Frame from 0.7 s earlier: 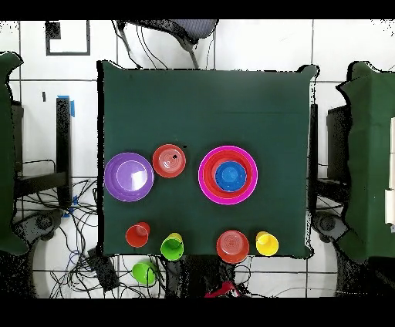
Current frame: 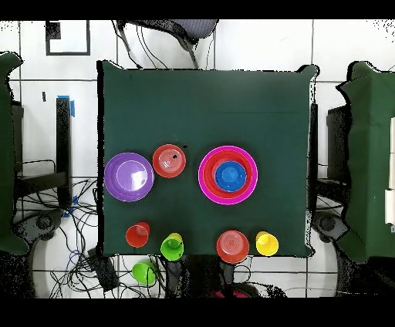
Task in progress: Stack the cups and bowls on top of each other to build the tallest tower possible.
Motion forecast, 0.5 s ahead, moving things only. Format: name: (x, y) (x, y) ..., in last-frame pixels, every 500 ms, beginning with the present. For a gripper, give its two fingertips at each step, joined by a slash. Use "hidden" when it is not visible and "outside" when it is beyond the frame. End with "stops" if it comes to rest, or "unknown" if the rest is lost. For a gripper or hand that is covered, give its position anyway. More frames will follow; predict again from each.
gripper: (220, 298)/(230, 289) (230, 289)/(242, 285)

